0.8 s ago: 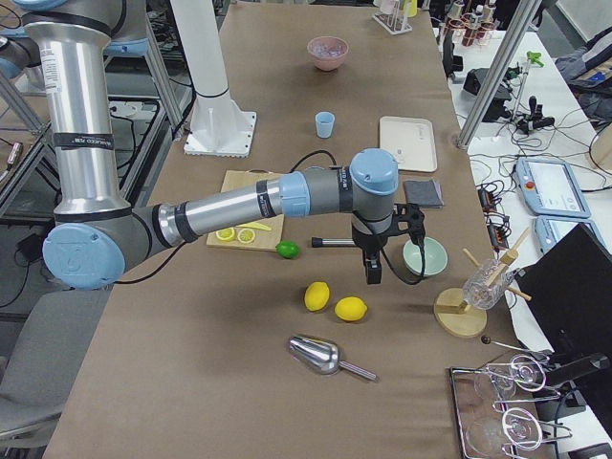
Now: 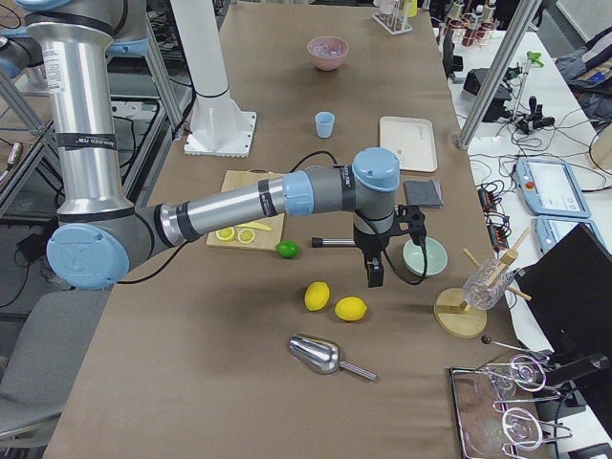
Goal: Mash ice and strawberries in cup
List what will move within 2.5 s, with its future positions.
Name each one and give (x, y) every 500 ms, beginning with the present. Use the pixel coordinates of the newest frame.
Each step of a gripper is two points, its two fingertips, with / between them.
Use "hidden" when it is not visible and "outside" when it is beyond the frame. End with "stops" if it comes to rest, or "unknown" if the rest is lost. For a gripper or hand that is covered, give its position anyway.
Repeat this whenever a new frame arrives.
robot's right gripper: (367, 254)/(373, 285) (370, 251)/(377, 282) (370, 244)/(377, 274) (370, 237)/(377, 267) (371, 236)/(378, 266) (372, 231)/(380, 260)

